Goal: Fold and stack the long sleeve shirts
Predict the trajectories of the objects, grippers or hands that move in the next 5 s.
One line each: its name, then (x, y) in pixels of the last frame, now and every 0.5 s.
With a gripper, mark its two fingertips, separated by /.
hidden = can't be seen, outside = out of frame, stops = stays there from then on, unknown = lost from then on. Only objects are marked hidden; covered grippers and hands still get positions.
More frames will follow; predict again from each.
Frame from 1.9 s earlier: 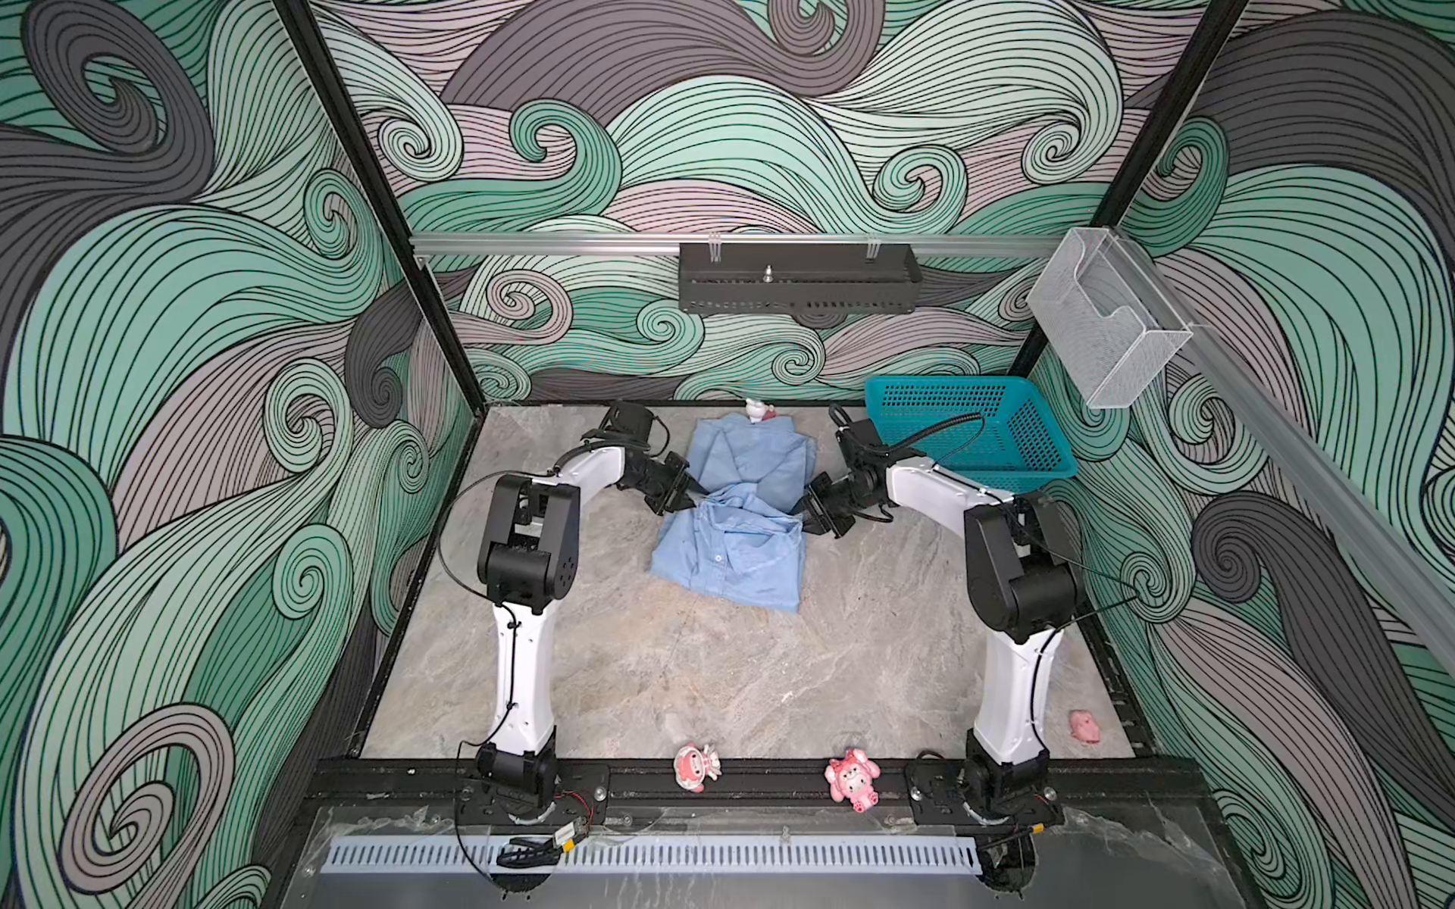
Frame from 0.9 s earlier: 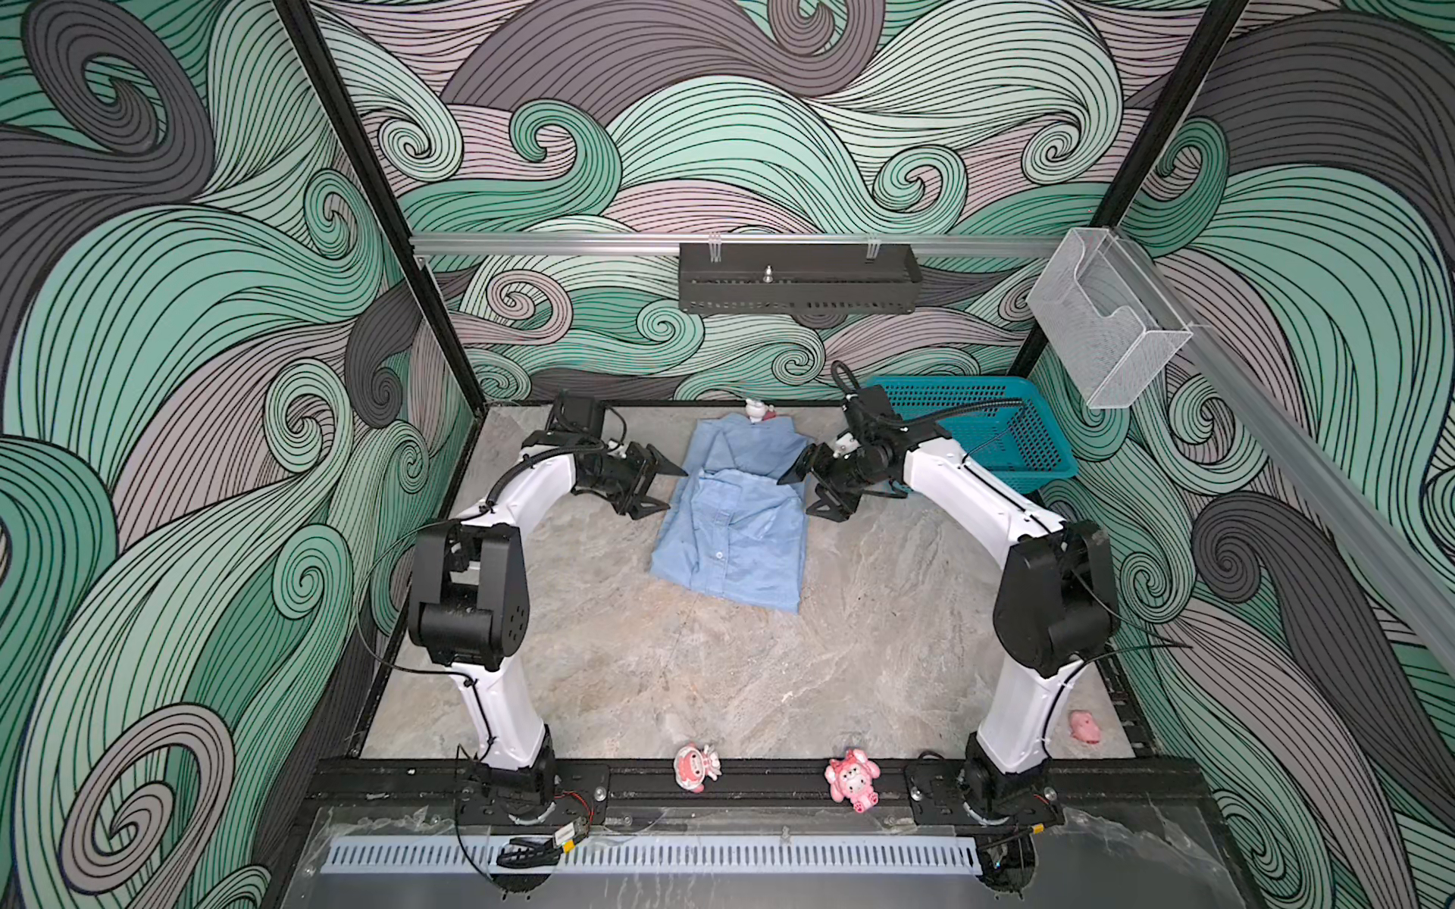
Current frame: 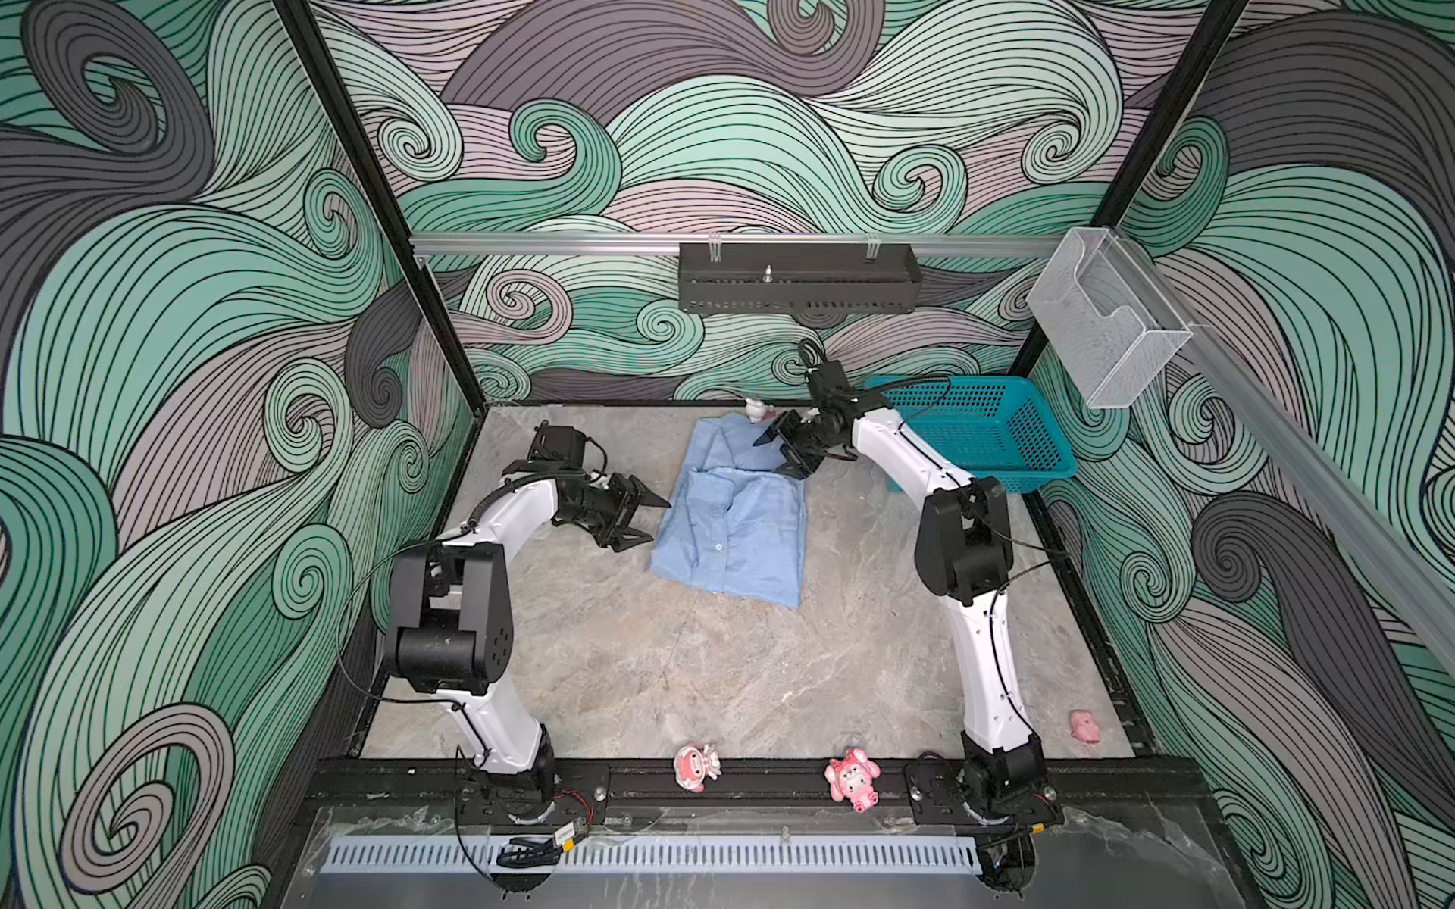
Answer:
left gripper: (671, 504)/(652, 539) (668, 500)/(651, 526) (671, 491)/(655, 509) (677, 504)/(663, 516) (682, 504)/(670, 511) (676, 499)/(669, 504) (660, 488)/(650, 498) (671, 490)/(651, 508) (709, 545)/(689, 561) (695, 543)/(675, 558) (697, 538)/(675, 554)
right gripper: (755, 441)/(780, 470) (768, 467)/(798, 492) (784, 479)/(814, 502) (773, 491)/(802, 507) (771, 502)/(797, 513) (779, 508)/(798, 517) (788, 507)/(804, 516) (784, 490)/(805, 499) (771, 477)/(793, 484) (778, 507)/(798, 512) (774, 479)/(794, 484)

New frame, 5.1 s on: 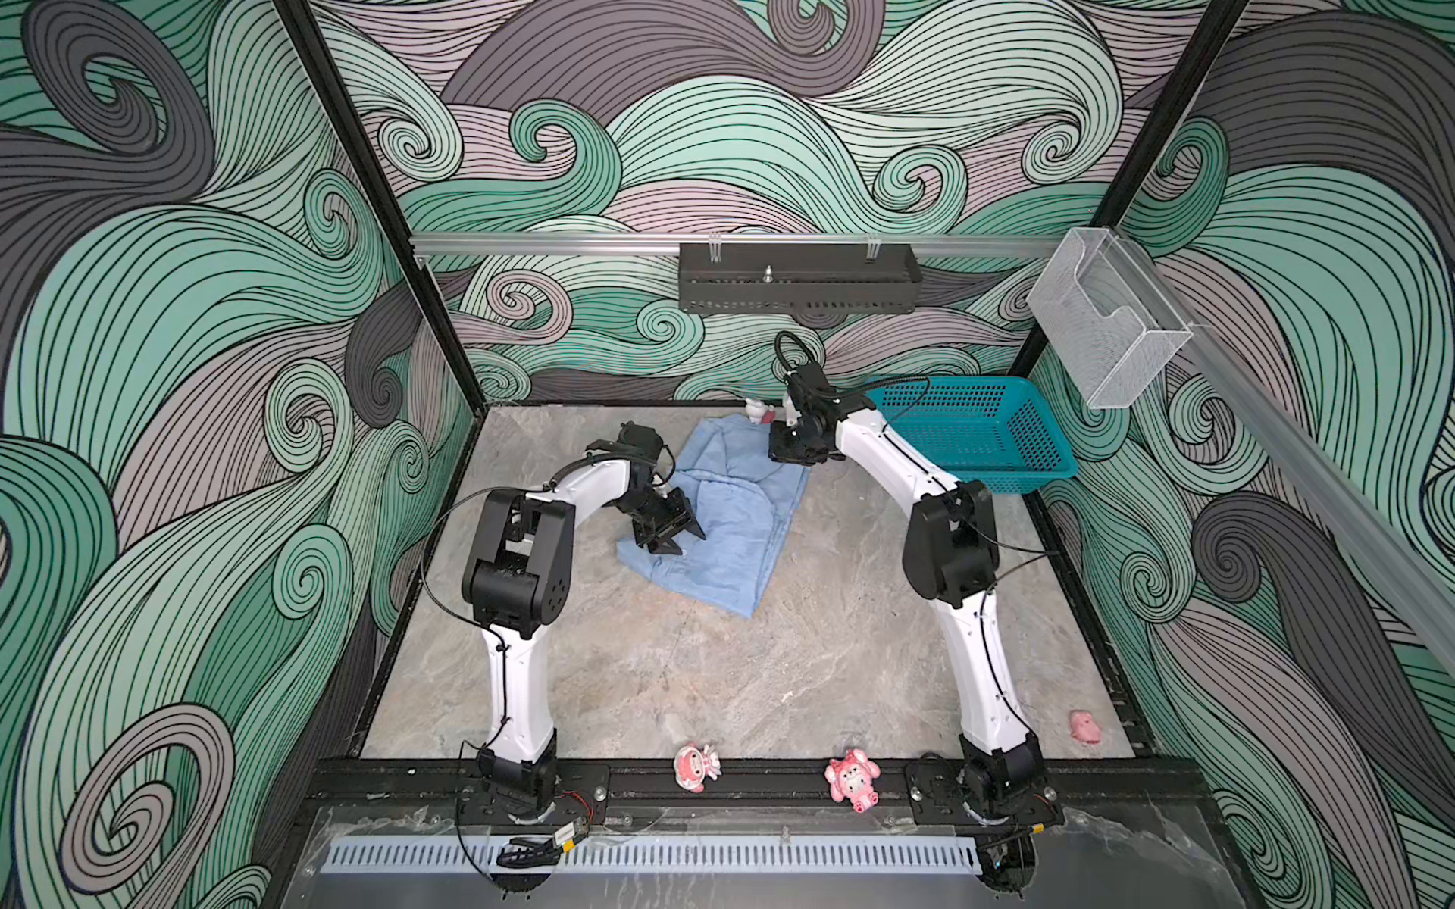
light blue shirt: (718, 514) (718, 522) (721, 540) (725, 566) (725, 566) (725, 574) stops
left gripper: (702, 536)/(680, 552) (707, 548)/(685, 564) (693, 547)/(668, 564) (666, 539)/(637, 557) (634, 541)/(608, 563) (631, 553)/(606, 576) (637, 570)/(611, 594) (643, 579)/(618, 604) (639, 575)/(614, 600) (657, 570)/(632, 591) (666, 569)/(644, 584)
right gripper: (771, 457)/(791, 461) (780, 484)/(799, 489) (770, 514)/(788, 520) (746, 545)/(764, 552) (726, 573)/(744, 578) (729, 591)/(747, 596) (742, 581)/(760, 586) (721, 543)/(739, 548) (746, 557)/(764, 559) (748, 559)/(766, 559) (729, 569)/(747, 571)

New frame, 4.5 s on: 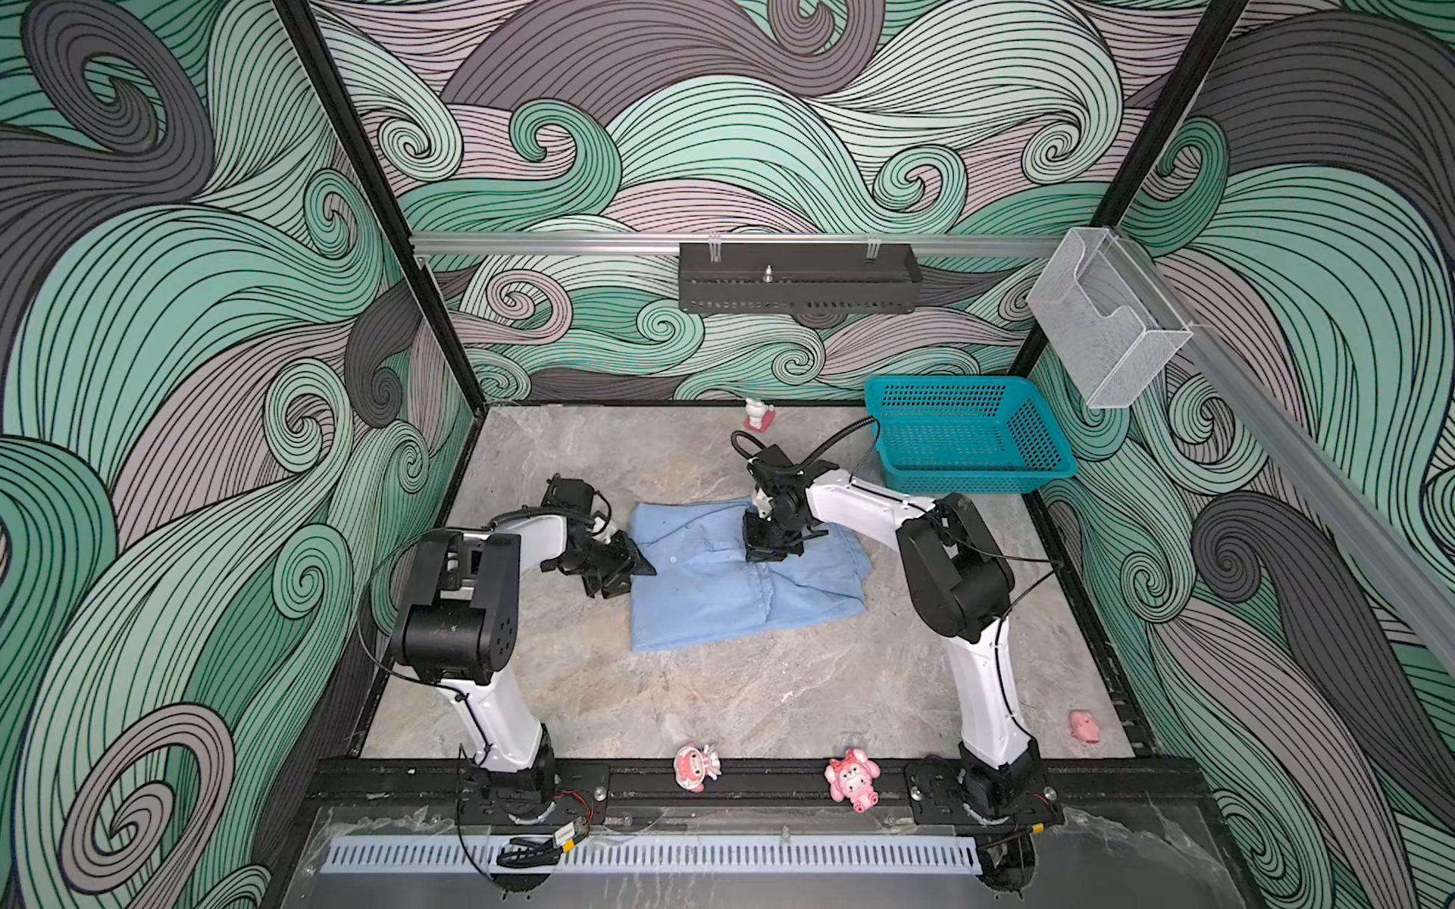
light blue shirt: (737, 575) (727, 581) (718, 586) (721, 595) (739, 591) (741, 591) (737, 584) (750, 585) (758, 589) stops
left gripper: (657, 570)/(632, 591) (666, 569)/(644, 584) (674, 567)/(657, 578) (700, 589)/(677, 598) (712, 589)/(689, 600) (714, 589)/(691, 600) (724, 568)/(704, 577) (767, 570)/(749, 577) (785, 579)/(767, 586) (808, 580)/(790, 585) (816, 576)/(797, 584)
right gripper: (748, 559)/(766, 559) (729, 569)/(747, 571) (710, 578)/(728, 584) (712, 584)/(730, 593) (732, 548)/(750, 564) (816, 582)/(834, 598) (804, 602)/(819, 611) (802, 600)/(816, 611) (809, 600)/(825, 611) (810, 599)/(826, 611) (819, 588)/(836, 600)

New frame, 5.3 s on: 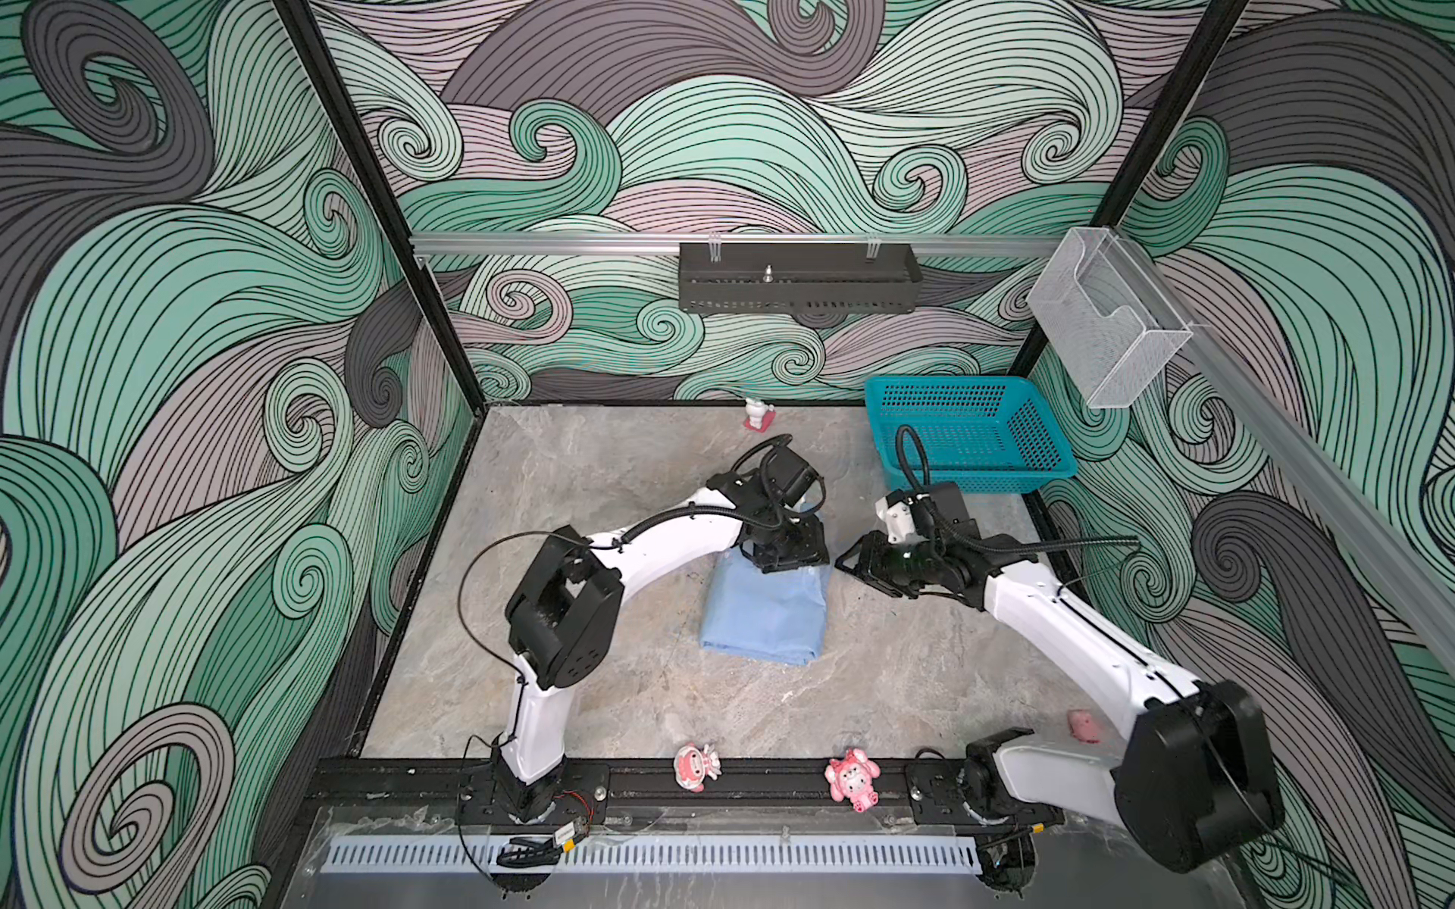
light blue shirt: (766, 582) (766, 582) (769, 584) (769, 586) (762, 588) (734, 578) (705, 567) stops
left gripper: (827, 561)/(805, 570) (786, 538)/(761, 549) (766, 531)/(742, 541) (770, 527)/(748, 537) (755, 537)/(738, 550) (715, 539)/(698, 556) (677, 521)/(659, 542) (663, 517)/(649, 539) (675, 527)/(660, 550) (717, 568)/(697, 591) (759, 609)/(734, 631)
right gripper: (834, 561)/(857, 577) (806, 558)/(823, 573) (797, 565)/(814, 579) (788, 598)/(807, 611) (781, 628)/(798, 638) (767, 607)/(784, 615) (723, 590)/(740, 597) (683, 627)/(700, 633) (719, 628)/(739, 639) (796, 617)/(819, 649) (872, 605)/(900, 658)

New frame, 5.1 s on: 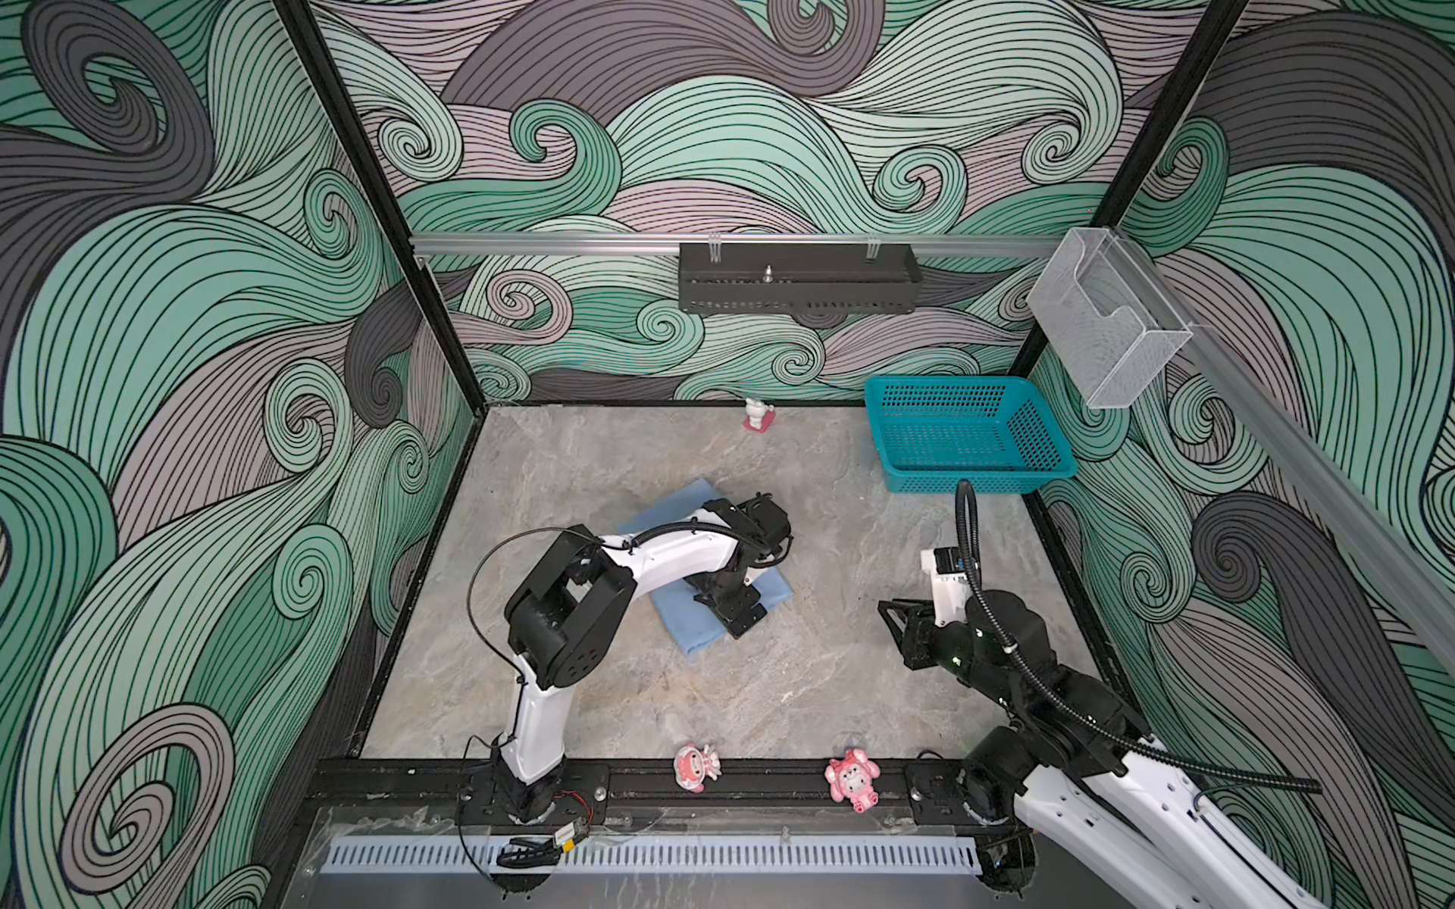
light blue shirt: (702, 566) (707, 566) (724, 570) (800, 591) (794, 588) (788, 586) (782, 583) (774, 582) stops
left gripper: (762, 611)/(737, 634) (756, 599)/(731, 618) (758, 586)/(736, 599) (832, 598)/(821, 604) (798, 594)/(787, 601) (764, 591)/(752, 597) (739, 587)/(728, 594) (727, 585)/(718, 591) (728, 565)/(712, 574) (732, 541)/(707, 552) (712, 545)/(700, 550)
right gripper: (878, 604)/(905, 659) (878, 604)/(903, 659) (877, 595)/(899, 651) (896, 550)/(916, 609) (862, 569)/(884, 611) (828, 588)/(852, 613) (808, 591)/(830, 606) (809, 568)/(824, 586) (817, 562)/(835, 578) (827, 559)/(850, 573) (825, 545)/(843, 557)

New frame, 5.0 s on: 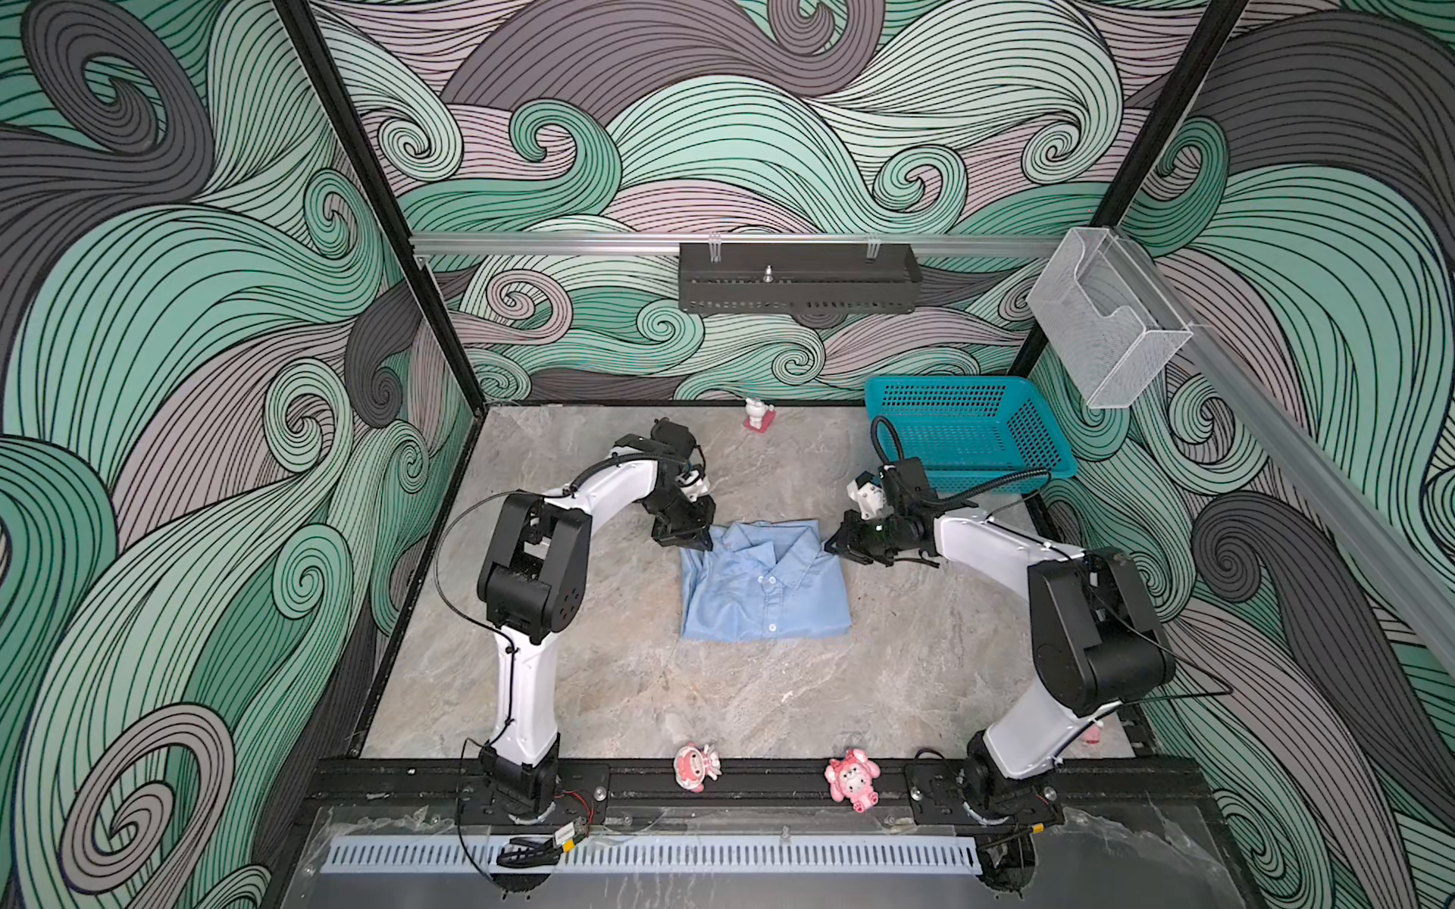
light blue shirt: (764, 579) (757, 568) (734, 561) (727, 559) (697, 557) (678, 557) (661, 534) (619, 476) (576, 441) stops
left gripper: (712, 545)/(700, 550) (677, 541)/(671, 548) (659, 539)/(652, 548) (657, 525)/(648, 536) (643, 565)/(615, 580) (668, 580)/(622, 594) (687, 552)/(629, 563) (639, 494)/(589, 502) (599, 451)/(563, 456) (558, 440)/(565, 479) (546, 515)/(562, 550)
right gripper: (825, 545)/(843, 557) (816, 520)/(830, 532) (796, 520)/(807, 532) (787, 520)/(800, 536) (754, 561)/(772, 569) (752, 566)/(771, 577) (781, 554)/(800, 574) (800, 559)/(819, 581) (797, 548)/(814, 570) (867, 543)/(872, 586) (923, 561)/(916, 602)

